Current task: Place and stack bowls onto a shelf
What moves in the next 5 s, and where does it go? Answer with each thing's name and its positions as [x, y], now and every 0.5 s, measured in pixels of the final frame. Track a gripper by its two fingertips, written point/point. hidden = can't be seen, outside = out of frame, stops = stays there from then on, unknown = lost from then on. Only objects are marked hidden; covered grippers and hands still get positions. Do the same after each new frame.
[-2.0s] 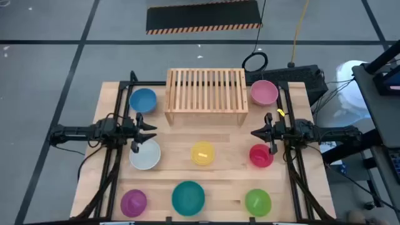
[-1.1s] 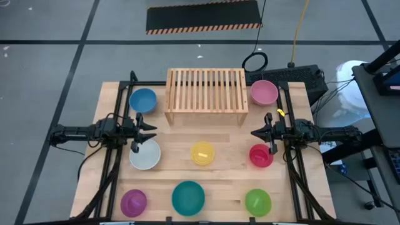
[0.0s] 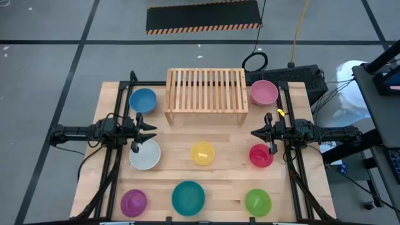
robot's left gripper: [158, 129]/[157, 135] [158, 129]/[157, 135] [158, 129]/[157, 135] [158, 129]/[157, 135] [157, 128]/[156, 134] [149, 116]/[147, 121] [145, 113]/[144, 118] [135, 115]/[136, 120] [128, 126]/[130, 131] [130, 130]/[132, 135] [136, 133]/[138, 139]

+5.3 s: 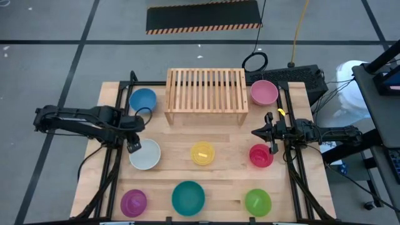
white bowl: [145, 154] [145, 154] [145, 154] [145, 155] [150, 154] [154, 140] [160, 121] [172, 100] [178, 90] [179, 88] [179, 86]
robot's left gripper: [137, 137]/[139, 142] [138, 140]/[140, 146] [140, 142]/[141, 147] [140, 145]/[140, 145] [145, 143]/[145, 144] [141, 130]/[141, 130] [152, 107]/[152, 107] [164, 87]/[164, 88] [170, 80]/[170, 80] [171, 78]/[171, 78] [170, 75]/[170, 75]

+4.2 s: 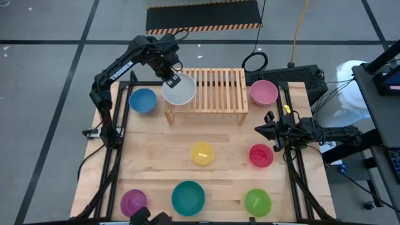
robot's left gripper: [170, 80]/[170, 80] [171, 76]/[172, 76] [170, 76]/[170, 76] [172, 78]/[173, 79] [172, 78]/[173, 80] [172, 76]/[173, 78] [173, 70]/[174, 72] [158, 64]/[159, 66] [135, 81]/[136, 83] [132, 98]/[133, 101] [130, 110]/[131, 112]
robot's right gripper: [254, 130]/[254, 130] [254, 130]/[254, 130] [254, 130]/[254, 130] [254, 130]/[254, 130] [254, 130]/[254, 130] [254, 128]/[254, 128] [254, 128]/[254, 128] [260, 123]/[260, 123] [268, 117]/[268, 117] [264, 117]/[264, 117] [263, 120]/[263, 120]

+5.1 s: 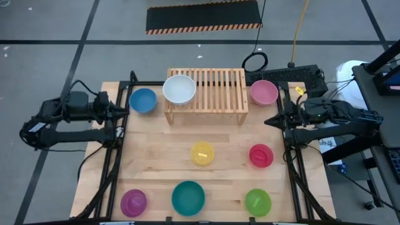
robot's left gripper: [131, 112]/[131, 113] [132, 115]/[132, 117] [128, 118]/[128, 120] [128, 121]/[128, 123] [128, 121]/[128, 123] [128, 121]/[128, 123] [128, 122]/[128, 124] stops
robot's right gripper: [263, 124]/[263, 124] [255, 135]/[255, 135] [236, 140]/[236, 140] [223, 143]/[223, 143] [215, 147]/[215, 147] [213, 148]/[213, 146] [211, 149]/[211, 146] [211, 147]/[212, 145] [210, 154]/[212, 152] [210, 155]/[211, 153] [214, 152]/[216, 150]

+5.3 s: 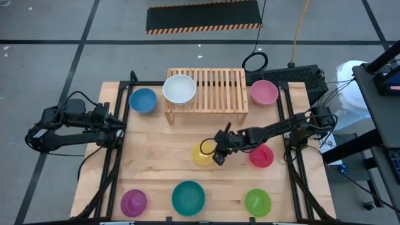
yellow translucent bowl: [203, 153] [203, 154] [203, 159] [207, 164] [211, 164] [227, 149] [232, 125] [233, 104] [229, 93] [228, 90] [228, 90]
robot's left gripper: [128, 125]/[128, 127] [128, 125]/[128, 127] [128, 125]/[128, 127] [128, 125]/[128, 127] [128, 125]/[128, 127] [128, 122]/[128, 124] [129, 117]/[129, 119] stops
robot's right gripper: [213, 151]/[215, 149] [212, 152]/[213, 150] [208, 155]/[209, 153] [209, 156]/[209, 156] [211, 154]/[211, 154] [228, 138]/[228, 138] [236, 109]/[236, 109] [233, 92]/[233, 92] [231, 81]/[231, 81] stops

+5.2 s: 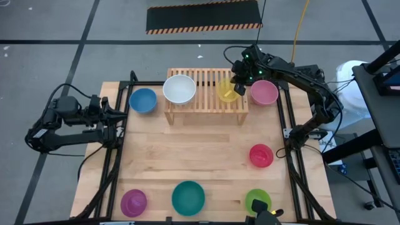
robot's left gripper: [129, 115]/[129, 117] [129, 115]/[129, 117] [129, 115]/[129, 117] [143, 125]/[143, 125] [150, 139]/[150, 139] [145, 122]/[145, 122] [145, 126]/[146, 127] [144, 121]/[144, 122] [144, 120]/[144, 121] [140, 115]/[142, 118] [142, 115]/[144, 118]
robot's right gripper: [230, 81]/[231, 79] [228, 75]/[229, 73] [239, 71]/[240, 67] [257, 77]/[257, 73] [258, 80]/[258, 77] stops

